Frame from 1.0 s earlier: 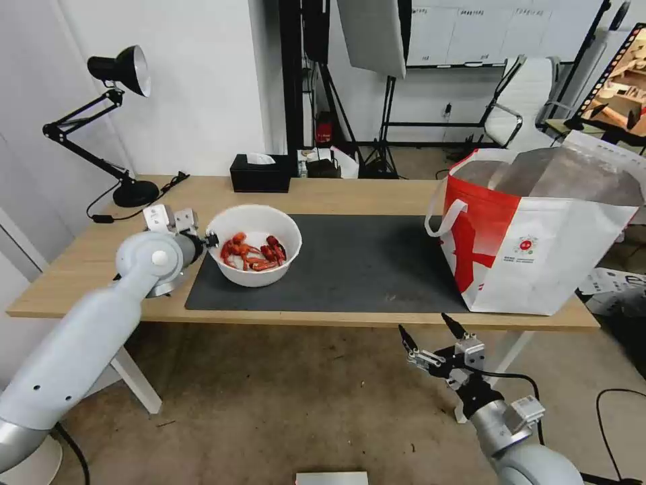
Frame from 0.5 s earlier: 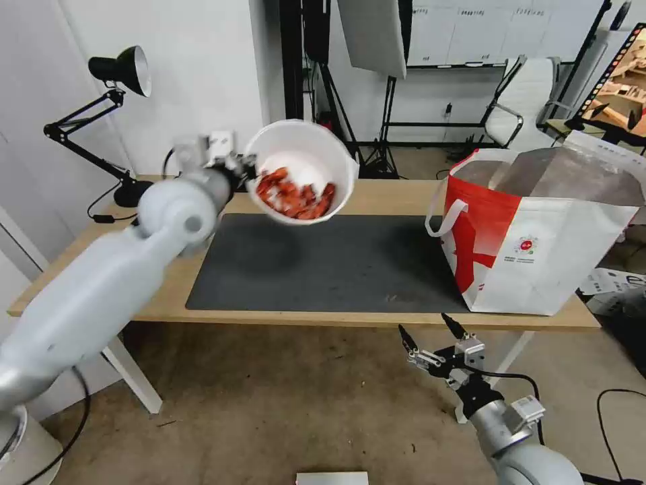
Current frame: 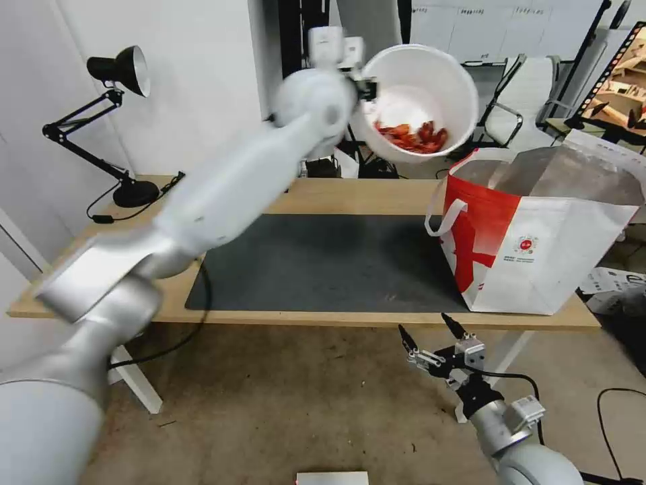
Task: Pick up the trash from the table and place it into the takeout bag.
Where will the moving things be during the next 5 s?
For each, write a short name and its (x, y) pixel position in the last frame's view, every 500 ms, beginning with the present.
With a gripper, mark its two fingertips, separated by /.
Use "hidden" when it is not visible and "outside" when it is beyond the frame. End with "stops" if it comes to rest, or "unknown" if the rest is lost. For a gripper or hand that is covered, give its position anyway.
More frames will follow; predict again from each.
white plastic bowl with crayfish shells: (418, 103) (486, 108) (488, 109) (482, 139) (499, 164) hidden hidden hidden hidden hidden hidden
robot's left gripper: (362, 82)/(362, 82) (431, 85)/(431, 85) (446, 81)/(447, 81) (450, 95)/(451, 95) (493, 86)/(503, 94) (475, 80)/(511, 104) (332, 168)/(375, 186) (213, 241)/(260, 249) (205, 302)/(252, 303) (207, 316)/(253, 314) unknown

